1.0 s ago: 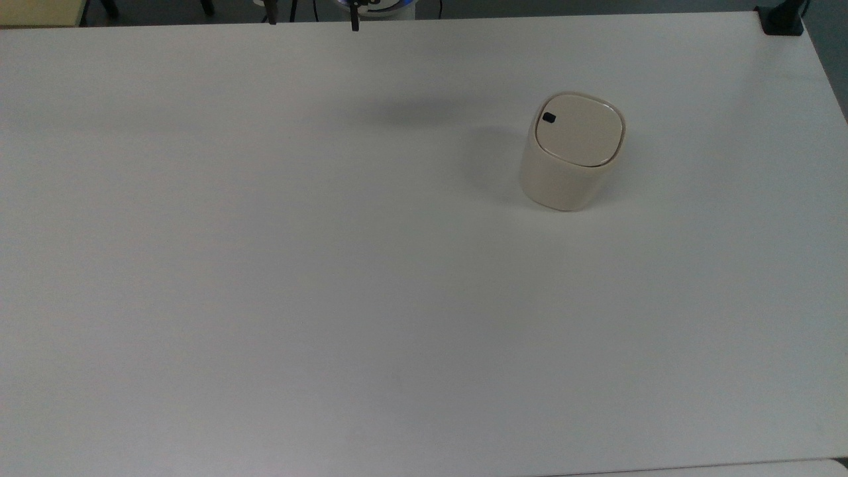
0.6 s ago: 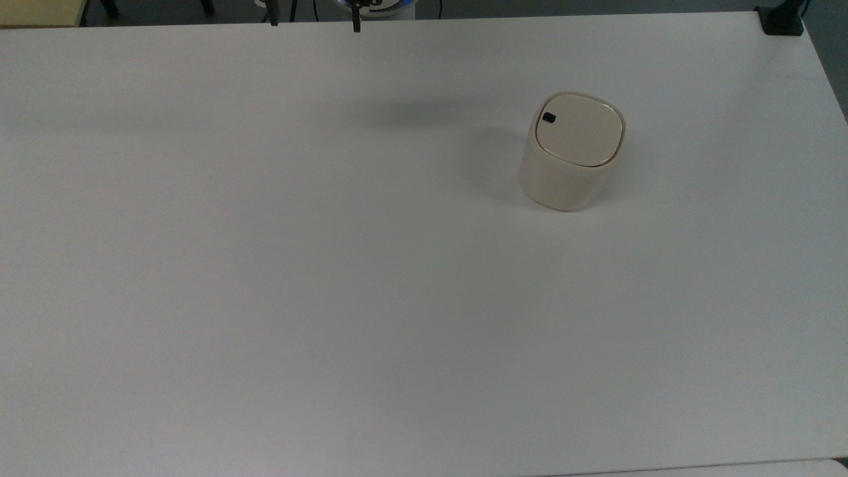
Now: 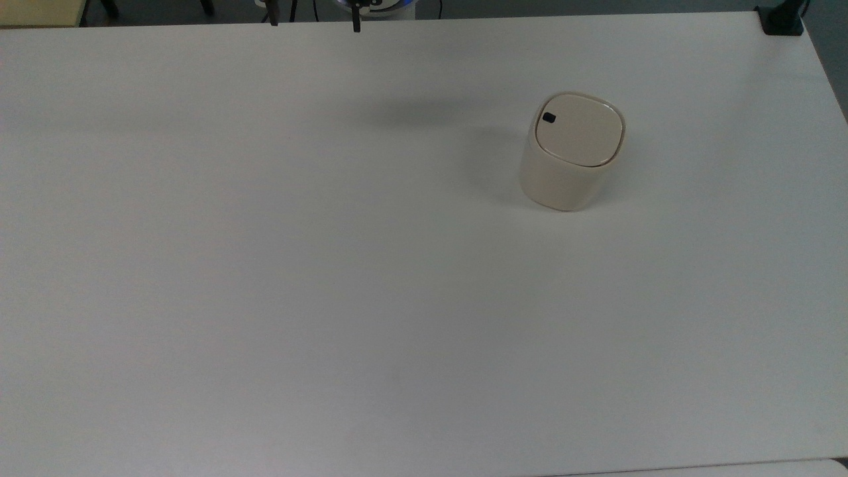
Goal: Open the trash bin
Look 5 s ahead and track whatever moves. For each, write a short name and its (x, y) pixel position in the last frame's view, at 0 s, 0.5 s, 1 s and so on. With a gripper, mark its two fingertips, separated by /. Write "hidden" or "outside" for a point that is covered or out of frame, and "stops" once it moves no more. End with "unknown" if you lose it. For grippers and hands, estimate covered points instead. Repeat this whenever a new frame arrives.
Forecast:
beige trash bin lid: (579, 129) (579, 129) (579, 129) (579, 129) (579, 129) (579, 129) (579, 129) (579, 129) (580, 130) (588, 126) (607, 118)
gripper: (280, 26)/(354, 30) (290, 32)/(344, 35) (313, 40)/(324, 41) (314, 42)/(325, 42) (391, 48)/(402, 46) (499, 53)/(502, 53) (552, 73)/(553, 73) (564, 92)/(564, 91) (566, 125)/(566, 125) (569, 124)/(570, 123) (548, 82)/(549, 82)

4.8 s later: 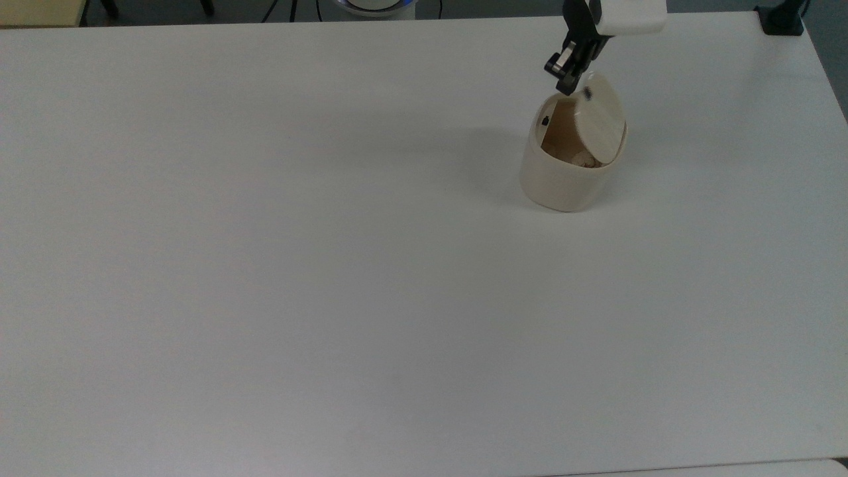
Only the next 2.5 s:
beige trash bin lid: (600, 118) (619, 118) stops
gripper: (567, 94)/(567, 94) (485, 82)/(486, 81) (347, 58)/(348, 58) (298, 48)/(309, 49) (273, 41)/(329, 46) (259, 28)/(334, 35)

